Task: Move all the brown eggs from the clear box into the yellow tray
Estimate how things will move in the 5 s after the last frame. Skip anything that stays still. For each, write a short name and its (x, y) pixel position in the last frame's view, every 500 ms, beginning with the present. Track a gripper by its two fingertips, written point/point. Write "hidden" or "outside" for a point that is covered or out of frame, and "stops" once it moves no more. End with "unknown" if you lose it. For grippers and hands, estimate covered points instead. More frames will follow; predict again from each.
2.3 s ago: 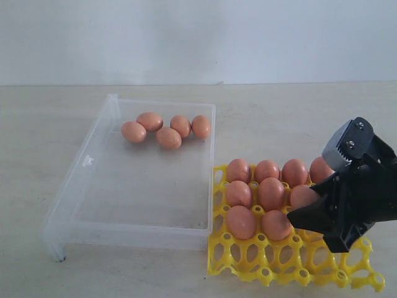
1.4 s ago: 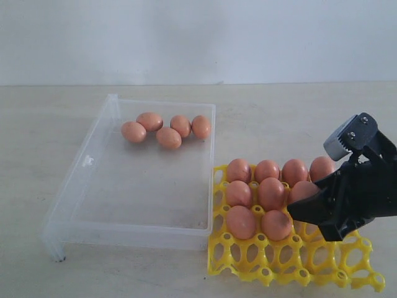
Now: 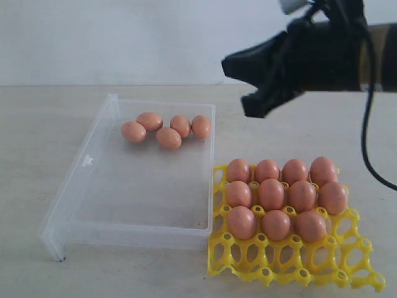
brown egg: (169, 138) (169, 138) (169, 138) (169, 138) (169, 138) (172, 138) (174, 139) (170, 138) hidden hidden (310, 117)
brown egg: (181, 126) (181, 126) (181, 126) (181, 126) (181, 126) (181, 126) hidden (186, 134) (192, 142) (197, 150) (198, 152)
robot's right gripper: (221, 63)/(221, 63) (195, 46)/(195, 46) (159, 123)/(166, 115) (140, 146)/(168, 112) (141, 153)/(167, 122) (159, 149)/(184, 126) (176, 155)/(194, 141) (124, 120)/(149, 110) (198, 93)/(232, 80) (354, 38)/(392, 30) (313, 61)/(325, 66)

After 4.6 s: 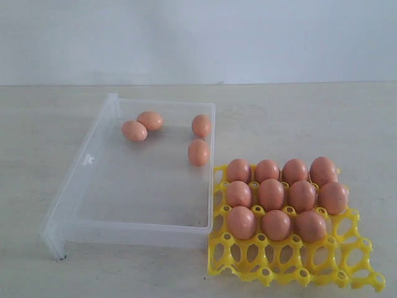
brown egg: hidden (310, 117) (339, 179) (363, 196) (352, 210) (344, 212) (342, 207) (339, 210) (341, 225) stops
robot's right gripper: outside (304, 123)/(314, 121) (328, 185)/(349, 181) (356, 207)/(383, 206) (335, 226)/(359, 215) (337, 222)/(363, 212) (329, 215)/(355, 206) (329, 214)/(354, 205) (325, 215)/(357, 204) (288, 78)/(288, 78) (219, 92)/(219, 92)

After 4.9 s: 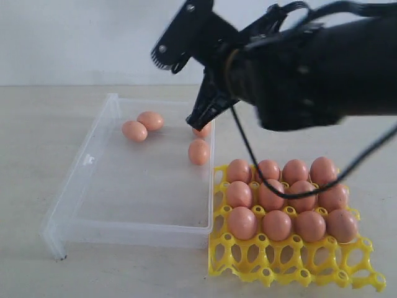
brown egg: (134, 132) (134, 132) (134, 132) (134, 132) hidden hidden (153, 148) (125, 92) (335, 85) (229, 179) (237, 208)
brown egg: (150, 121) (150, 121) (151, 121) (155, 122) (159, 122) hidden hidden (169, 122) stops
robot's right gripper: (217, 67)/(217, 67) (114, 115)/(115, 114) (94, 138)/(116, 110) (116, 146)/(131, 116) (138, 139)/(152, 120) (141, 140)/(157, 124) (144, 158)/(162, 144) (116, 107)/(141, 99) (311, 93)/(345, 98) (219, 195)/(239, 177) (234, 271)/(250, 248)

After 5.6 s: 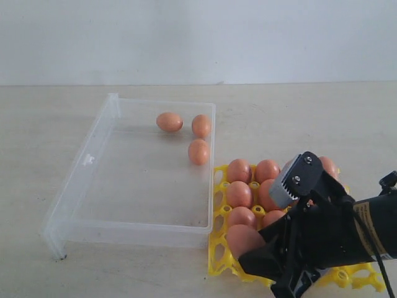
brown egg: (246, 243) (245, 244) (243, 248) (243, 252) stops
robot's right gripper: (240, 266)/(256, 241) (238, 264)/(255, 242) (232, 264)/(254, 237) (254, 199)/(260, 194) (377, 141)/(377, 141) (258, 236)/(258, 235) (264, 244)/(264, 244) (260, 248)/(260, 248) (225, 140)/(226, 140) (176, 154)/(176, 154) (153, 145)/(176, 133)

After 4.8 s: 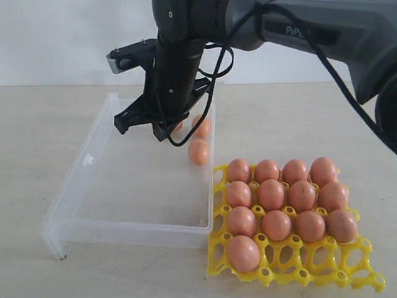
brown egg: (342, 225) (342, 225) (342, 225) (343, 227) (348, 231) stops
brown egg: (198, 152) (198, 152) (198, 152) (192, 153) (198, 154) (187, 131) (284, 64) (342, 86) (275, 205) (278, 228) (274, 235)
brown egg: (169, 122) (169, 122) hidden (171, 122) (178, 122) (183, 124) (184, 123) stops
brown egg: (201, 127) (201, 127) hidden hidden hidden (215, 125) stops
clear plastic box: (141, 172) (141, 172) (141, 172) (142, 171) (149, 168) (153, 167) stops
robot's right gripper: (159, 137)/(162, 135) (158, 137)/(191, 128) (169, 147)/(200, 137) (176, 161)/(206, 151) (193, 155)/(216, 148) (157, 127)/(181, 121) (237, 56)/(269, 52) (302, 60)/(312, 70) (261, 214)/(271, 198) (261, 247)/(270, 222) (260, 248)/(270, 224)

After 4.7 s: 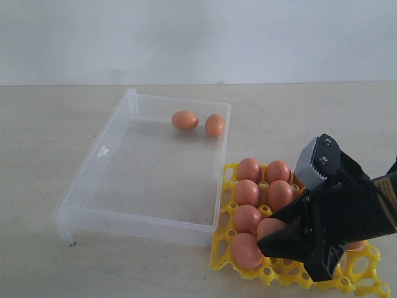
brown egg: (274, 234) (276, 238) (287, 256) stops
brown egg: (185, 120) (184, 120) (184, 120) (184, 120) (184, 120) (184, 120) (184, 121) (180, 122) (174, 124) stops
robot's right gripper: (260, 249)/(270, 223) (259, 249)/(271, 223) (259, 246)/(271, 220) (231, 131)/(231, 131) (201, 121)/(201, 121) (164, 148)/(167, 119) (171, 140)/(176, 113) (182, 138)/(188, 112) (182, 136)/(187, 118) (193, 137)/(193, 136) (192, 157)/(201, 143)

